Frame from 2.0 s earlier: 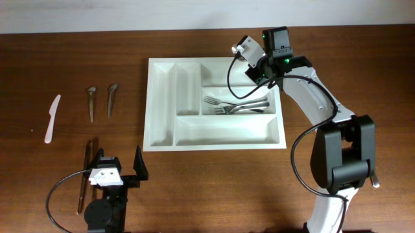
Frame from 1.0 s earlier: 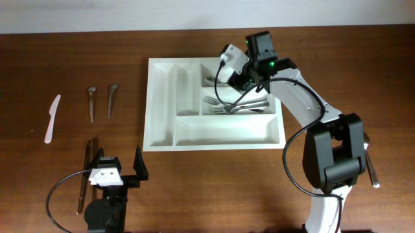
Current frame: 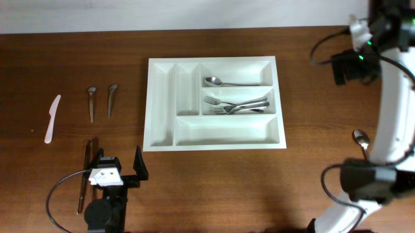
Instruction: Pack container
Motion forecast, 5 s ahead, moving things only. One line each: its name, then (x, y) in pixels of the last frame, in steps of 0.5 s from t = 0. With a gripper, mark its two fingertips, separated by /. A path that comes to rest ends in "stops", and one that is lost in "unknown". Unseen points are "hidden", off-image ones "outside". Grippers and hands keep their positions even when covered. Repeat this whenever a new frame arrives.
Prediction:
robot's right gripper: (339, 79)/(380, 71) (366, 132)/(404, 133) (360, 153)/(393, 151) (354, 154)/(383, 151) (351, 154)/(380, 152) (350, 155)/(379, 152) (353, 157)/(381, 156) (351, 159)/(379, 158) (358, 158)/(372, 157) (363, 158)/(367, 157) (368, 155)/(368, 155)

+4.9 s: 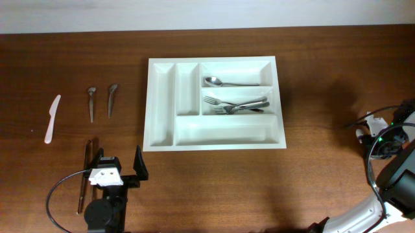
large metal spoon: (368, 155) (366, 128) (297, 70) (268, 66) (249, 64) (245, 68) (237, 74) (233, 77) stops
robot's right gripper: (366, 157)/(366, 157) (366, 129)/(366, 129) (295, 69)/(295, 68) (254, 60)/(254, 59) (247, 62)/(248, 62) (245, 67)/(245, 67) (243, 75)/(244, 71) (241, 55)/(259, 30) (317, 40)/(355, 22) (390, 66)/outside (397, 93)/outside

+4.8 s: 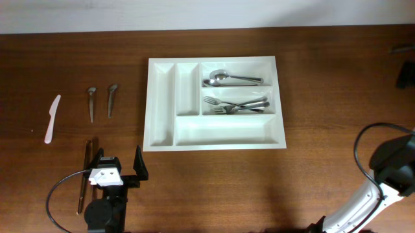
robot's left gripper: (102, 150)/(136, 147) (102, 150)/(136, 147) (102, 150)/(136, 147) (87, 160)/(122, 152) (58, 137)/(94, 131) (70, 158)/(103, 153) (63, 158)/(96, 156) (71, 157)/(102, 155) (79, 165)/(108, 162) (86, 170)/(99, 168) (90, 168)/(91, 168)
robot's right gripper: (403, 88)/outside (387, 94)/outside stops

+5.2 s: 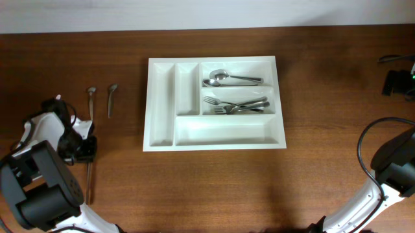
metal tongs: (89, 170) (130, 115) (185, 99) (214, 119) (222, 130) (219, 135) stops
robot's left gripper: (90, 161)/(92, 161) (114, 90)/(116, 91) (200, 93)/(201, 96) (220, 118)/(221, 121) (226, 130)/(226, 132) (227, 126)/(230, 138) (229, 100)/(236, 122) (138, 62)/(167, 77) (107, 76)/(137, 80) (110, 95)/(139, 97) (101, 96)/(129, 96)

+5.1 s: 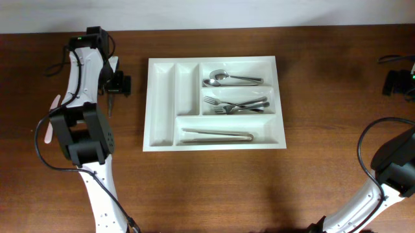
small metal teaspoon: (112, 98) (112, 98) (112, 98) (113, 98) (116, 96) (117, 95) (120, 94) (132, 86) (145, 84) (158, 85) (160, 86)
robot's left gripper: (99, 97)/(127, 96) (101, 97)/(129, 96) (106, 102)/(133, 101) (109, 102)/(132, 100) (116, 101)/(126, 100) (119, 100)/(122, 100) (121, 102)/(121, 102) (124, 86)/(124, 86) (153, 84)/(153, 84) (163, 85)/(163, 85) (162, 90)/(163, 90)

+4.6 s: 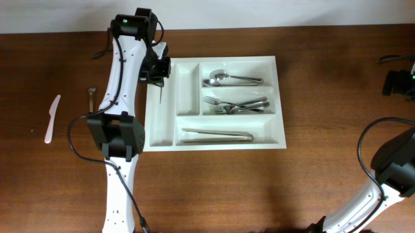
small metal teaspoon: (161, 85) (160, 87) (169, 102) stops
robot's left gripper: (163, 86)/(164, 86) (162, 91)/(163, 91) (156, 89)/(167, 88) (109, 84)/(129, 82) (85, 94)/(107, 91) (79, 99)/(100, 96) (83, 105)/(104, 102) (83, 100)/(104, 98) (90, 103)/(104, 101) (97, 101)/(97, 101) (101, 101)/(101, 101)

